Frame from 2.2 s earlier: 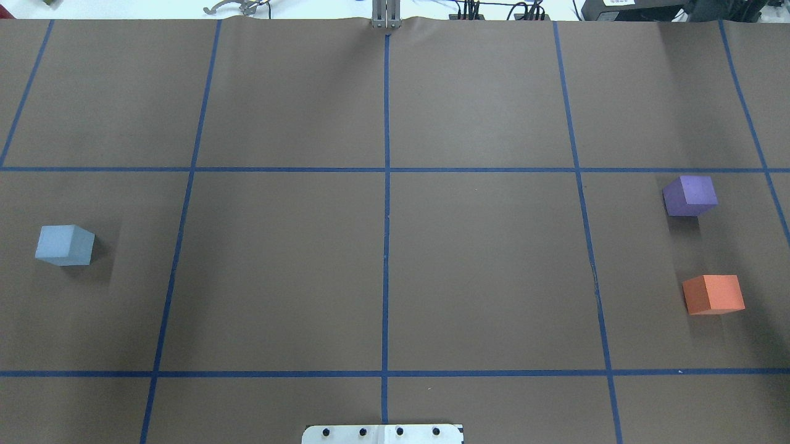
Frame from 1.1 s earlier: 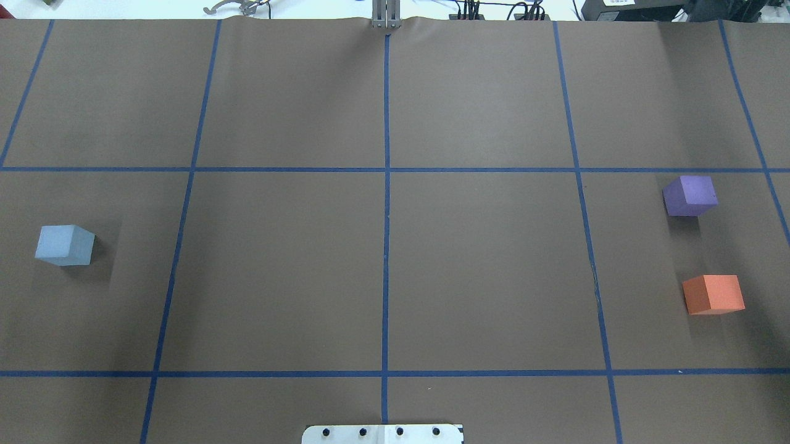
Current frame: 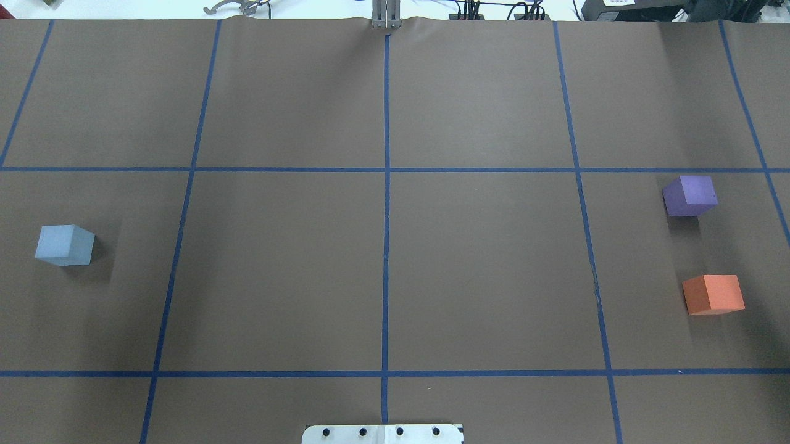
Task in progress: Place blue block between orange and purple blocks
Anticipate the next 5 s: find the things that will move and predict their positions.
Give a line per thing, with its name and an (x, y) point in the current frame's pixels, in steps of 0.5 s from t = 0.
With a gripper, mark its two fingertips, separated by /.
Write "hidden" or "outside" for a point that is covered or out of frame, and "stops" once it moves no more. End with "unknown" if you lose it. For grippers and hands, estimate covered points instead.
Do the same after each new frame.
light blue block: (64, 245) (64, 245) (64, 245) (64, 245) (65, 245) (84, 235) (139, 216) (254, 232) (369, 248) (417, 254) (450, 258)
robot's left gripper: outside outside/(17, 225) (18, 239)/(67, 237) (29, 243)/(77, 242) (37, 250)/(82, 250) (68, 245)/(97, 243) (120, 217)/(148, 214) (243, 235)/(270, 230) (350, 253)/(378, 249) (412, 267)/(439, 265) (436, 266)/(464, 265)
robot's right gripper: outside outside outside outside outside outside outside outside outside (785, 212)/outside (775, 215)/outside

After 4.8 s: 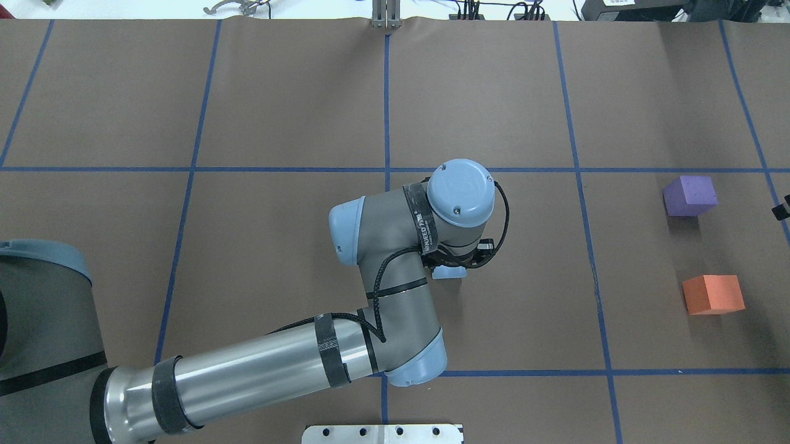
light blue block: (449, 258) (451, 259) (451, 259) (451, 259) (451, 259) (451, 259) (451, 259) (451, 259) (451, 259) (450, 259) (472, 248)
robot's left gripper: (433, 267)/(460, 266) (431, 260)/(475, 257) (412, 228)/(462, 223) (301, 212)/(353, 207) (252, 216)/(304, 213) stops
robot's right gripper: (780, 214)/outside (742, 214)/(786, 210) (643, 212)/(686, 218) (544, 218)/(587, 229) (465, 252)/(509, 262) (450, 264)/(495, 272) (440, 260)/(484, 268) (436, 257)/(480, 262) (431, 256)/(475, 257) (430, 255)/(473, 256) (441, 249)/(468, 249)

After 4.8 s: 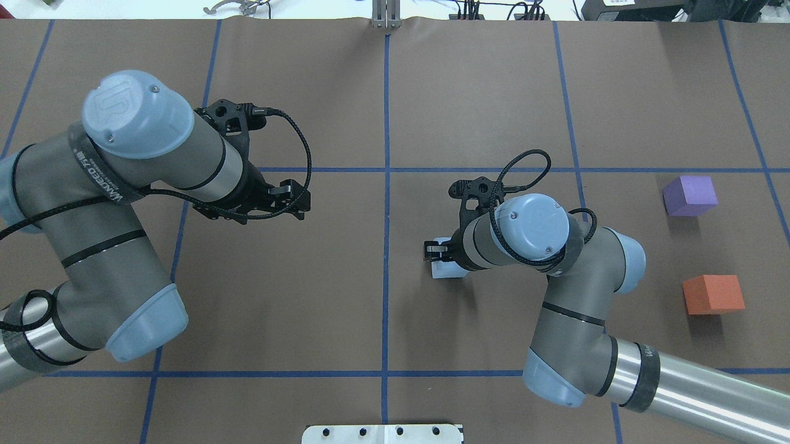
light blue block: (448, 258) (523, 228) (650, 236) (721, 245) (721, 242) (717, 238) (713, 235) (708, 233) (702, 238) (698, 241) (695, 245)
robot's left gripper: (249, 218)/(301, 215) (236, 217)/(288, 214) (182, 199)/(234, 201) (110, 187)/(161, 193) (78, 186)/(129, 194) stops
robot's right gripper: (434, 255)/(464, 255) (500, 221)/(527, 224) (634, 232)/(662, 233) (705, 243)/(733, 244) (711, 242)/(738, 243) (697, 231)/(724, 232) (697, 232)/(724, 234) (692, 230)/(718, 232) (686, 234)/(712, 236) (682, 238)/(708, 240) (674, 236)/(718, 239)

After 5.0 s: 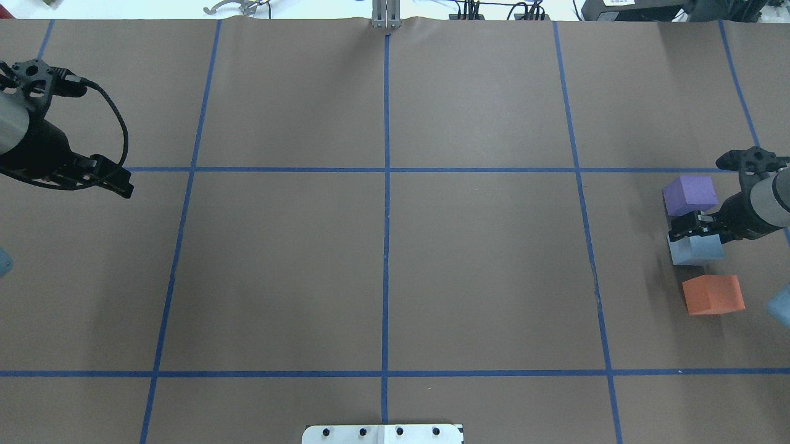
robot's left gripper: (78, 185)/(129, 193) (78, 185)/(130, 193) (49, 182)/(101, 190) outside outside outside outside outside outside outside outside
robot's right gripper: (674, 236)/(718, 239) (685, 237)/(728, 239) (756, 211)/outside outside outside outside outside outside outside outside outside

